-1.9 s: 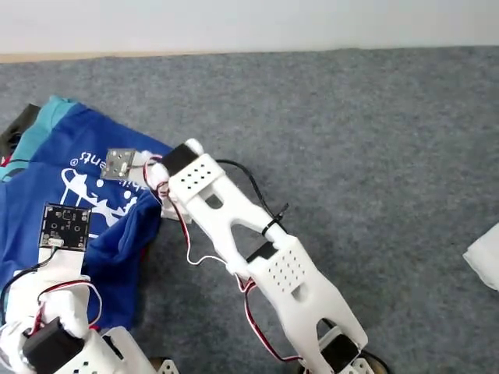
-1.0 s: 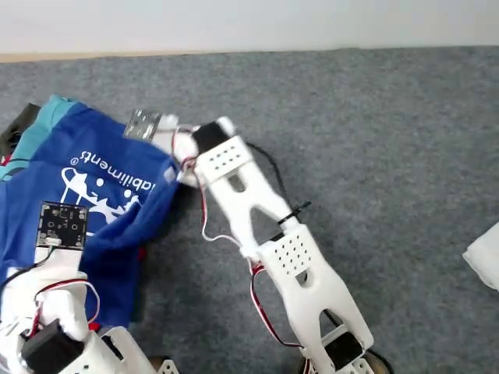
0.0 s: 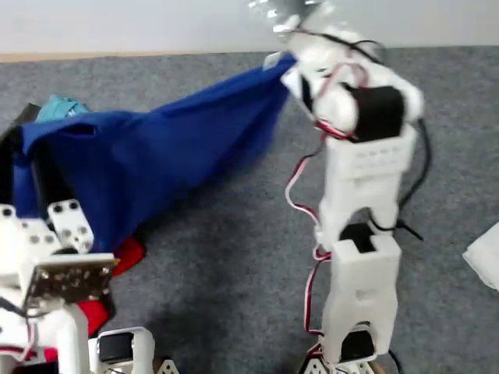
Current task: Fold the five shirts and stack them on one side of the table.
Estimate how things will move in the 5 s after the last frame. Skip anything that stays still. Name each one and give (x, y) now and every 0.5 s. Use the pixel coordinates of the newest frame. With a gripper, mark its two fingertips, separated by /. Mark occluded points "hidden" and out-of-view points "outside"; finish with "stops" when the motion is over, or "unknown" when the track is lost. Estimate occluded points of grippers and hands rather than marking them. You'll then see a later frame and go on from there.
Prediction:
blue T-shirt with white print: (129, 156) (184, 137) (212, 171) (233, 194) (230, 185) (237, 178) (249, 160) (261, 138) (261, 147) (259, 164) (256, 181)
left gripper: (14, 131)/(30, 140) (10, 61)/(27, 72) (5, 87)/(13, 98) (0, 102)/(3, 112) (78, 71)/(88, 78) (140, 57)/(151, 65) (155, 35)/(166, 41) (162, 6)/(172, 9) (167, 39)/(176, 42) (170, 87)/(179, 90) (174, 136)/(183, 138)
right gripper: (287, 66)/(294, 58) (359, 60)/(369, 52) (435, 101)/(441, 96) (490, 129)/(497, 126) (423, 131)/(433, 126) (380, 115)/(387, 109) (370, 83)/(377, 78) (364, 56)/(372, 51) (362, 74)/(370, 69) (361, 103)/(369, 99) (360, 132)/(367, 128)

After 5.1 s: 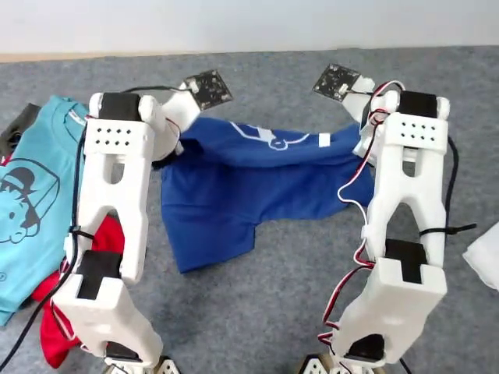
blue T-shirt with white print: (256, 184) (254, 185) (254, 187) (255, 188) (255, 189) (255, 189) (255, 188) (256, 187) (264, 183) (268, 181) (268, 181)
left gripper: (175, 146)/(183, 148) (185, 190)/(195, 194) (180, 195)/(192, 199) (170, 189)/(185, 195) (159, 184)/(177, 190) (141, 179)/(159, 184) (122, 174)/(141, 178) (108, 171)/(127, 173) (108, 171)/(127, 173) (126, 181)/(145, 183) (172, 208)/(191, 209)
right gripper: (359, 138)/(367, 134) (356, 146)/(364, 142) (360, 147)/(371, 142) (365, 148)/(381, 140) (367, 148)/(386, 139) (356, 150)/(374, 143) (345, 152)/(361, 147) (340, 152)/(355, 150) (360, 147)/(371, 145) (371, 144)/(382, 143) (368, 147)/(385, 146)

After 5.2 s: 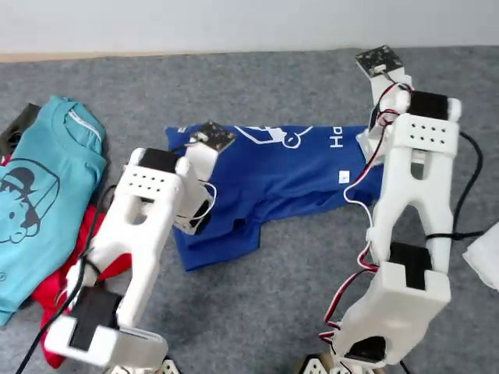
left gripper: (190, 219)/(209, 220) (193, 223)/(211, 225) (196, 228)/(213, 231) (200, 231)/(214, 235) (203, 229)/(213, 232) (206, 232)/(216, 235) (208, 235)/(218, 238) (204, 230)/(221, 235) (204, 223)/(218, 227) (204, 232)/(217, 236) (204, 241)/(215, 245)
right gripper: (367, 148)/(386, 146) (389, 156)/(407, 155) (410, 164)/(429, 164) stops

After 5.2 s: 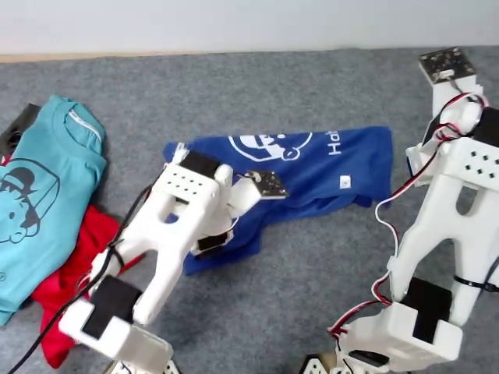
left gripper: (204, 245)/(214, 249) (201, 233)/(215, 237) (197, 222)/(215, 225) (182, 185)/(202, 189) (180, 187)/(198, 189) stops
right gripper: (411, 164)/(430, 164) (406, 163)/(425, 163) (402, 163)/(420, 162) (402, 163)/(420, 162) (395, 175)/(413, 175) (364, 182)/(383, 182) (354, 184)/(371, 184) (349, 192)/(362, 192) (332, 179)/(342, 178) (319, 166)/(328, 164) (325, 157)/(337, 155)

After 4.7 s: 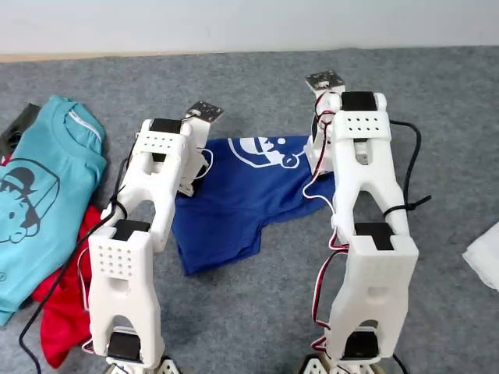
blue T-shirt with white print: (264, 189) (264, 189) (268, 191) (271, 192) stops
left gripper: (180, 189)/(197, 192) (180, 189)/(197, 192) (180, 189)/(197, 192) (180, 189)/(197, 192) (180, 189)/(197, 192) (180, 189)/(197, 192) (177, 165)/(196, 167) (127, 145)/(148, 146) (47, 158)/(67, 156) (24, 176)/(38, 171) (0, 195)/(9, 186)
right gripper: (320, 171)/(329, 169) (329, 147)/(343, 145) (324, 171)/(342, 170) (340, 182)/(357, 182) (356, 192)/(372, 192) (359, 190)/(375, 190) (356, 173)/(374, 173) (341, 179)/(358, 174) (299, 212)/(311, 201) (265, 239)/(273, 225) (232, 265)/(235, 249)

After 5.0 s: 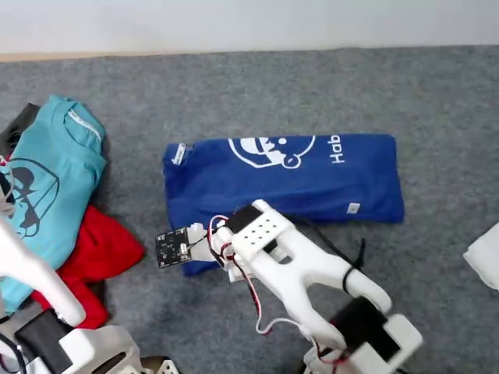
blue T-shirt with white print: (274, 192) (274, 192) (274, 190) (276, 186) (276, 187) (273, 187) (276, 182) (279, 179) stops
right gripper: (232, 265)/(235, 249) (220, 259)/(222, 249) (216, 243)/(218, 235) (211, 222)/(214, 215) (207, 229)/(210, 221) (202, 222)/(204, 213) (205, 192)/(209, 184) (221, 178)/(225, 170) (232, 169)/(238, 162) (225, 167)/(235, 156) (220, 168)/(231, 155)

